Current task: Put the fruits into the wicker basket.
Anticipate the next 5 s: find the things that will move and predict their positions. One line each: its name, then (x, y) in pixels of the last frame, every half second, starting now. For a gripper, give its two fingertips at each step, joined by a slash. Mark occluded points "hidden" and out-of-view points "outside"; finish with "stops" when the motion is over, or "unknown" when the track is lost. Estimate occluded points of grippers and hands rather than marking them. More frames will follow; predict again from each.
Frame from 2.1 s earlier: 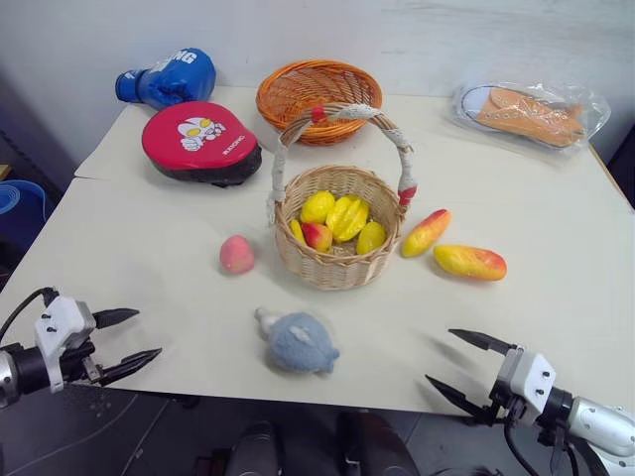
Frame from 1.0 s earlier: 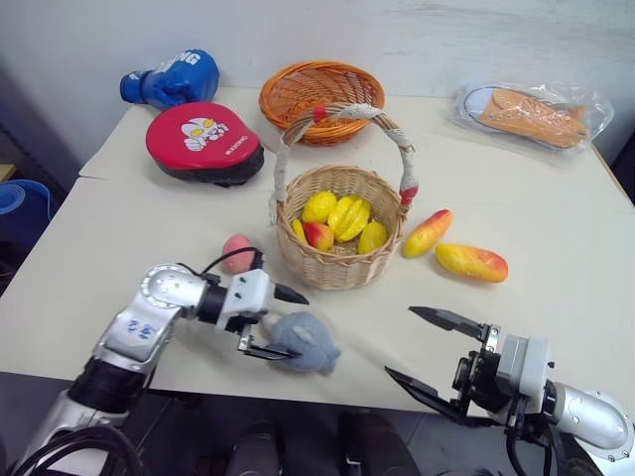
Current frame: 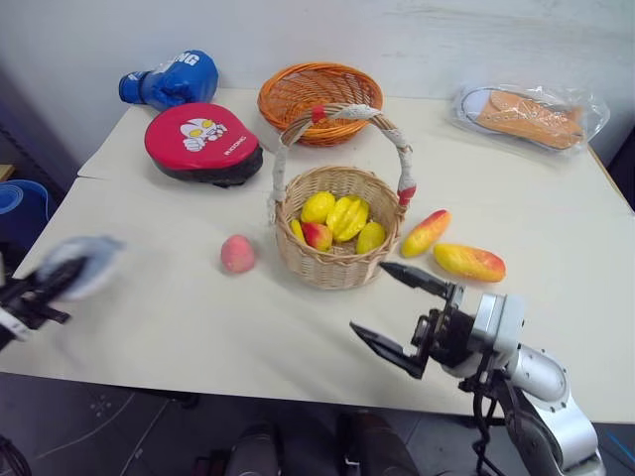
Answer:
pink peach: (237, 255) (233, 256) (235, 255) (235, 255) (225, 259) (281, 240) (354, 244) (342, 242) stops
left gripper: (79, 261)/(87, 257) (77, 258)/(84, 255) (137, 240)/(156, 257) (216, 227)/(230, 262) (233, 238)/(242, 265) (292, 208)/(305, 242) (338, 182)/(363, 226) (250, 189)/(264, 232) (222, 199)/(235, 239) (244, 203)/(258, 246) (247, 203)/(262, 246)
right gripper: (378, 263)/(349, 323) (373, 242)/(341, 296) (383, 249)/(353, 301) (395, 252)/(365, 303) (411, 243)/(375, 292) (440, 229)/(395, 270) (461, 232)/(412, 267) (518, 239)/(468, 263) (493, 228)/(463, 243) (415, 215)/(418, 224) (403, 210)/(405, 217)

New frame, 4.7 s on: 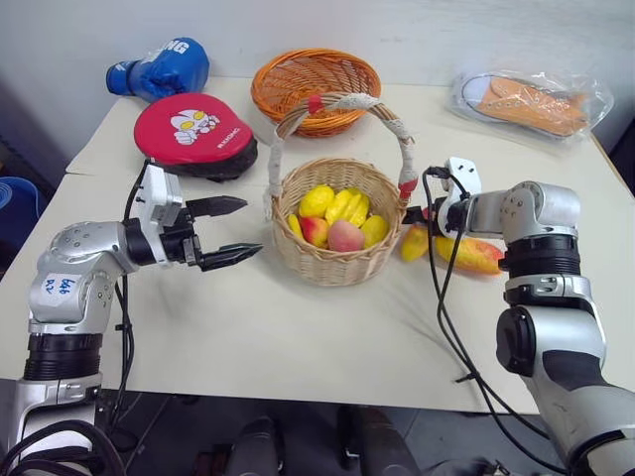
slim red-yellow mango: (422, 235) (427, 233) (432, 231) (356, 212) (313, 209) (312, 207) (302, 210) (297, 212) stops
large red-yellow mango: (470, 255) (468, 254) (465, 252) hidden (454, 257) (475, 260) (468, 259) (461, 256) (460, 255) (416, 234) (348, 208)
left gripper: (248, 202)/(264, 246) (247, 203)/(261, 247) (246, 203)/(257, 248) (247, 204)/(258, 249) (250, 207)/(262, 251) (254, 212)/(265, 259) (266, 226)/(272, 274) (275, 237)/(279, 286) (276, 238)/(282, 288) (270, 232)/(276, 282) (260, 226)/(270, 272)
right gripper: (400, 213)/(405, 219) (405, 207)/(406, 215) (411, 202)/(406, 211) (344, 181)/(330, 191) (336, 161)/(302, 180) (432, 231)/(397, 263) (510, 270)/(475, 310) (518, 264)/(492, 306) (460, 238)/(452, 274) (415, 222)/(403, 261) (354, 189)/(331, 226)

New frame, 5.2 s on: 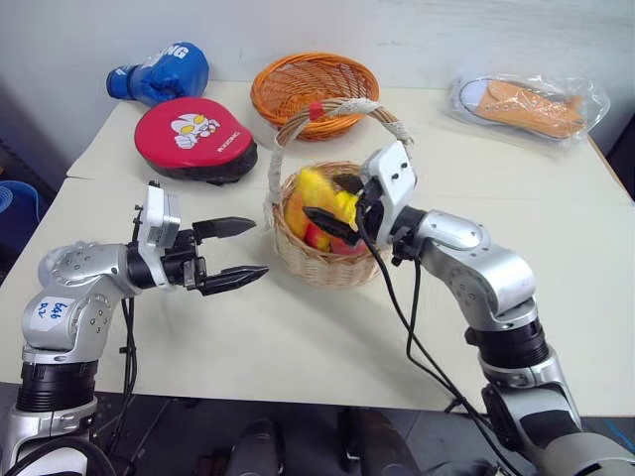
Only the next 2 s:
pink peach: (348, 240) (351, 238) (345, 238) (359, 249) (500, 236)
slim red-yellow mango: (300, 208) (303, 205) (298, 205) (322, 205) (498, 190)
large red-yellow mango: (321, 201) (317, 220) (313, 221) (327, 225) (481, 198)
wicker basket with handle: (338, 206) (342, 205) (335, 205) (361, 214) (525, 200)
left gripper: (257, 223)/(269, 269) (236, 207)/(253, 252) (242, 200)/(258, 244) (250, 206)/(265, 251) (280, 204)/(289, 249)
right gripper: (331, 178)/(303, 208) (418, 222)/(398, 266) (385, 170)/(370, 203) (385, 202)/(382, 209) (549, 185)/(544, 192)

